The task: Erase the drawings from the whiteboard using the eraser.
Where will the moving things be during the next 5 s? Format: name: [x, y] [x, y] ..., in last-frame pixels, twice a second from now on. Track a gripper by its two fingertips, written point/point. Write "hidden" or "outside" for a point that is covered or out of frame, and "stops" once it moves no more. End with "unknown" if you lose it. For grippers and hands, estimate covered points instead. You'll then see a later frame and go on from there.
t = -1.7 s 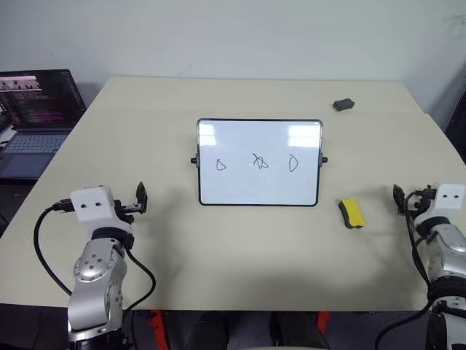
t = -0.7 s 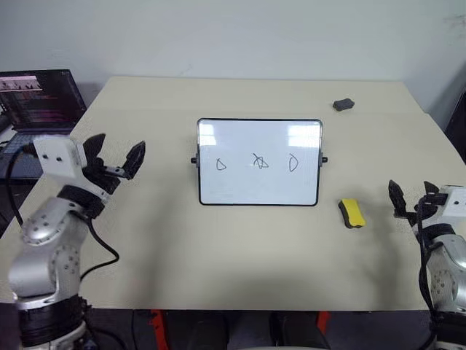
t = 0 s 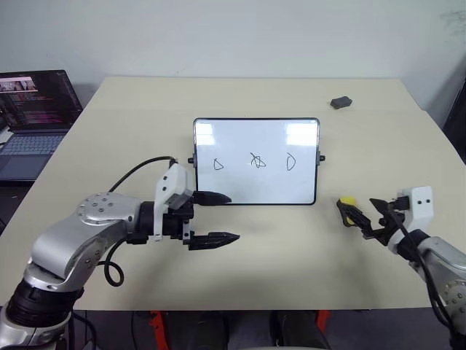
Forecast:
yellow and black eraser: [352, 213] [352, 213] [352, 213] [351, 212] [350, 211] [336, 183] [322, 154] [302, 163] [285, 174] [293, 170] [292, 186]
left gripper: [232, 200]/[240, 236] [239, 204]/[244, 242] [243, 206]/[248, 245] [244, 203]/[248, 242] [244, 199]/[250, 236] [235, 188]/[246, 222] [227, 177]/[242, 208] [225, 172]/[242, 203] [223, 172]/[241, 202] [218, 176]/[236, 206] [219, 177]/[237, 206]
right gripper: [338, 202]/[369, 199] [337, 200]/[367, 197] [335, 198]/[365, 195] [337, 200]/[360, 197] [339, 201]/[357, 199] [323, 173]/[341, 171] [307, 146]/[325, 142] [289, 157]/[304, 151] [275, 173]/[285, 162] [282, 168]/[294, 159] [282, 185]/[293, 175]

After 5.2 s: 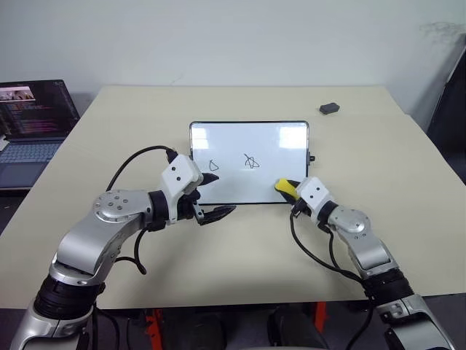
yellow and black eraser: [288, 190] [296, 160] [282, 182] [293, 188] [282, 179] [276, 141] [261, 160] [264, 144] [260, 148] [263, 161] [275, 160]
left gripper: [220, 177]/[237, 206] [218, 180]/[234, 209] [216, 182]/[233, 210] [210, 177]/[228, 204] [199, 171]/[221, 196] [199, 165]/[221, 189] [199, 166]/[221, 190] [191, 173]/[212, 197] [188, 176]/[210, 199] [191, 174]/[212, 198] [194, 172]/[215, 197]
right gripper: [278, 190]/[288, 179] [285, 159]/[297, 150] [271, 183]/[282, 172] [276, 185]/[290, 176] [265, 177]/[280, 168] [261, 139]/[275, 128] [250, 162]/[260, 149] [254, 143]/[264, 132] [250, 149]/[260, 137] [253, 163]/[262, 151] [265, 160]/[274, 148]

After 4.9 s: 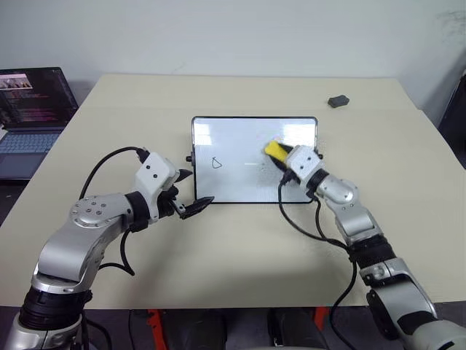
yellow and black eraser: [277, 154] [264, 184] [282, 201] [287, 209] [269, 191] [236, 155] [221, 162] [221, 166] [223, 150] [232, 174] [280, 186]
left gripper: [194, 172]/[215, 197] [194, 173]/[216, 198] [183, 182]/[206, 203] [172, 184]/[197, 203] [163, 180]/[188, 199] [159, 175]/[185, 195] [160, 175]/[186, 195] [162, 177]/[187, 196] [165, 178]/[189, 198] [175, 180]/[199, 201] [215, 188]/[230, 216]
right gripper: [268, 154]/[277, 142] [254, 186]/[261, 174] [266, 201]/[278, 191] [268, 209]/[282, 198] [252, 191]/[264, 179] [225, 156]/[234, 143] [212, 165]/[218, 152] [211, 169]/[218, 156] [213, 153]/[221, 140] [223, 176]/[230, 164] [270, 183]/[281, 175]

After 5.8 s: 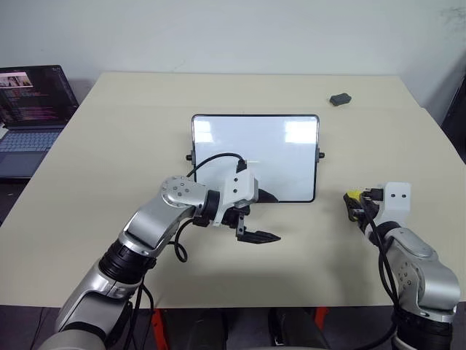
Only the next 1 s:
left gripper: [279, 201]/[281, 238] [277, 204]/[281, 241] [194, 158]/[223, 175]
right gripper: [344, 195]/[362, 193] [333, 193]/[363, 187] [351, 167]/[384, 168]

